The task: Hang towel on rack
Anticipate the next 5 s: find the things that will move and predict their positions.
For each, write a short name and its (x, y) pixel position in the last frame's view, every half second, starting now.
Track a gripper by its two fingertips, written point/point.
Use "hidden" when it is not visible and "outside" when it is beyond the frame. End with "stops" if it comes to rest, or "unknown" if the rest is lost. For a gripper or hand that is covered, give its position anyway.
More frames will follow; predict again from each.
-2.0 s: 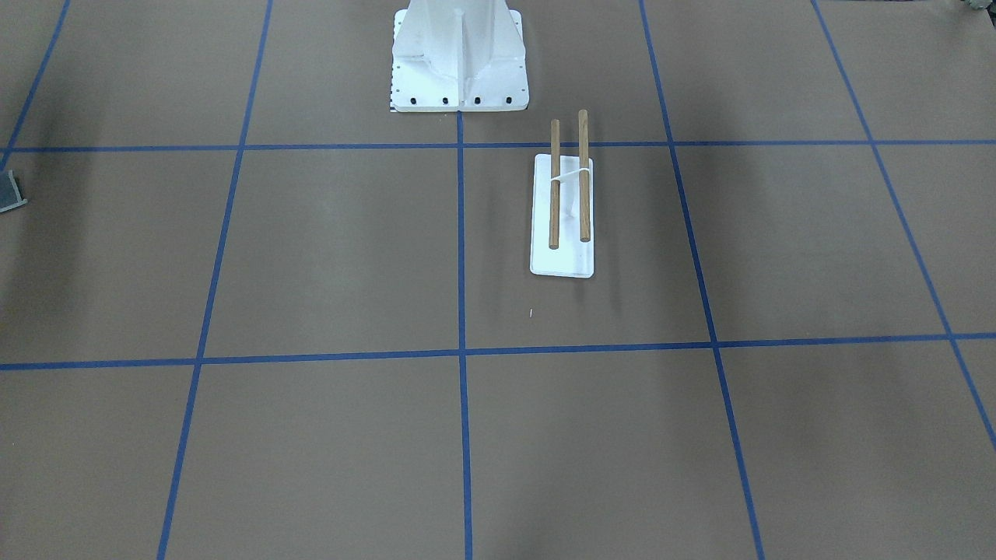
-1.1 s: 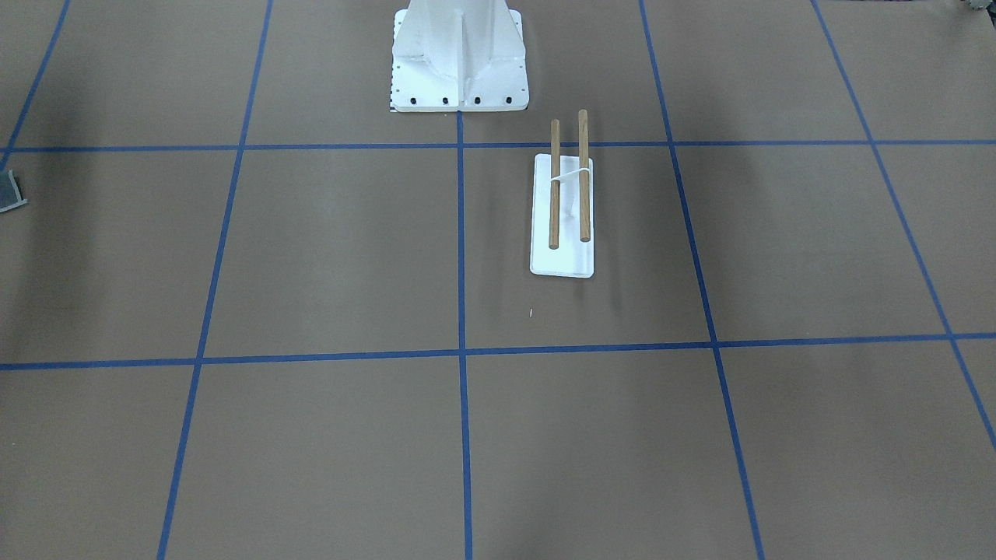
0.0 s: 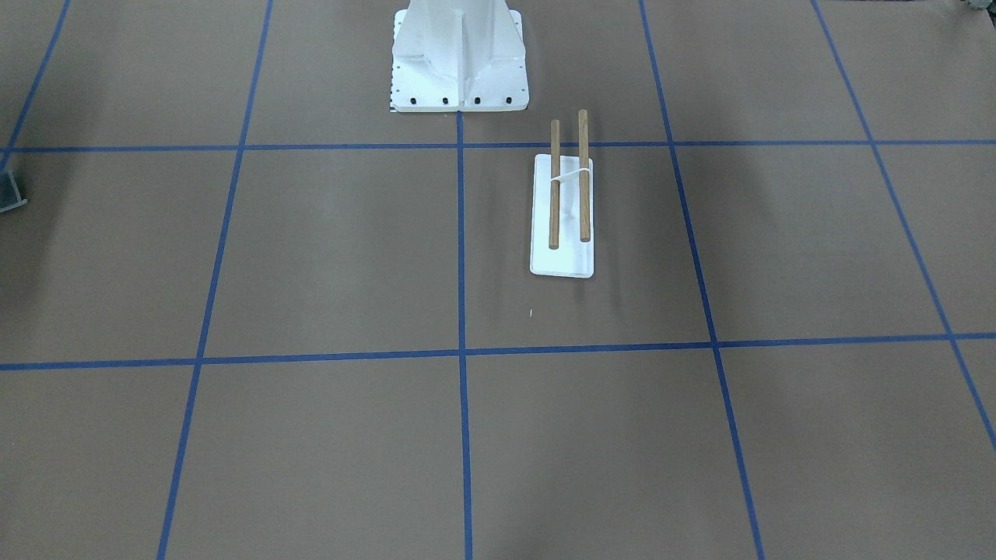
grey and blue towel: (8, 191) (8, 191) (8, 191) (8, 191) (7, 193) (6, 196) (11, 255) (17, 318) (27, 370) (80, 324) (205, 303)
robot's left gripper: outside outside outside outside outside outside outside outside outside outside/(956, 217) (868, 251)/(823, 246)
robot's right gripper: outside outside outside outside outside outside outside outside outside (39, 299)/(36, 302) (211, 262)/(208, 265)

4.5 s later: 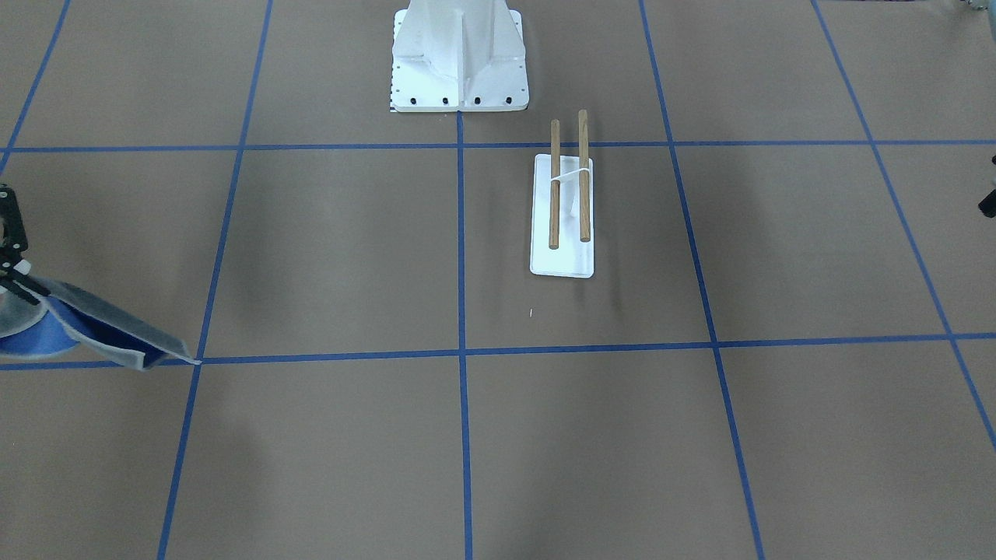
grey and blue towel: (81, 324) (208, 303) (335, 282) (420, 259) (456, 233) (484, 213) (483, 214) (482, 215) (482, 217) (493, 218) (512, 219)
robot's left gripper: outside/(954, 218) (864, 251)/(820, 246) (679, 248)/(643, 264) (585, 245)/(557, 269) (568, 247)/(544, 274) (557, 241)/(533, 268) (549, 237)/(524, 262) (534, 248)/(525, 257) stops
robot's right gripper: (43, 298)/(39, 301) (214, 262)/(211, 265) (346, 246)/(343, 248) (429, 218)/(426, 220) (465, 181)/(463, 184) (476, 170)/(473, 172) (475, 171)/(472, 173) (472, 173)/(470, 175) (471, 173)/(469, 175) (472, 170)/(469, 172) (480, 154)/(434, 188)

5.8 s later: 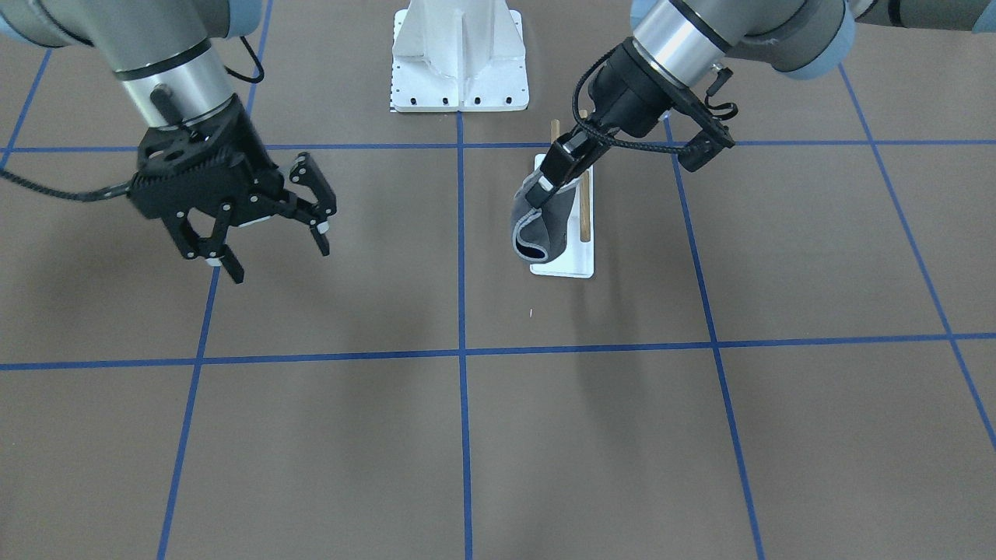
grey and blue towel: (542, 219) (525, 196) (525, 181) (561, 183) (564, 187) stops
robot's left gripper: (529, 201)/(529, 202) (470, 157)/(469, 157) (527, 172)/(526, 172) (587, 191)/(587, 191) (621, 215)/(621, 216) (627, 234)/(621, 236) (660, 236)/(636, 239) (784, 266)/(740, 263) (955, 263)/(892, 256) outside outside
robot's right gripper: (321, 256)/(243, 282) (144, 366)/(52, 393) (23, 406)/outside outside outside outside outside outside outside outside outside

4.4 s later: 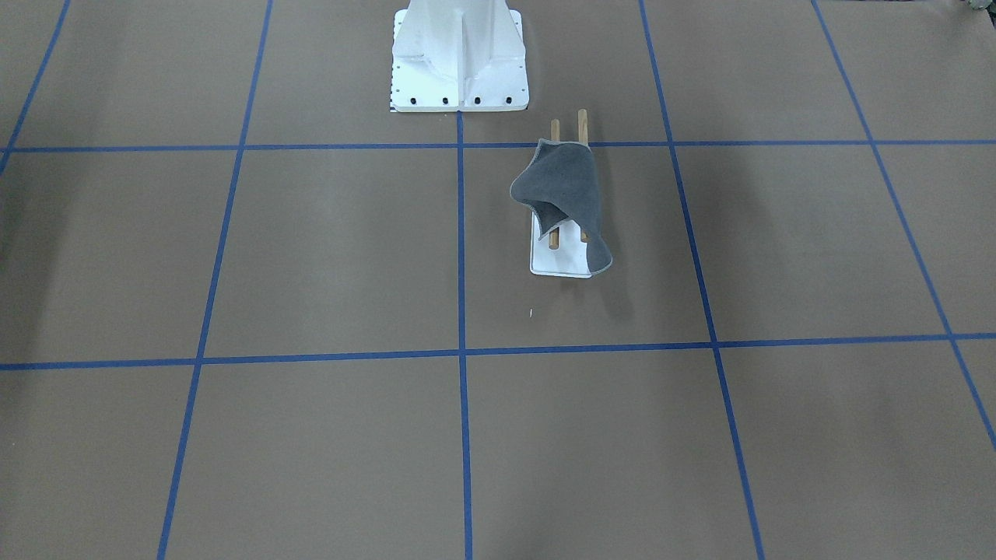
robot's left gripper: outside/(990, 231) outside outside outside stops

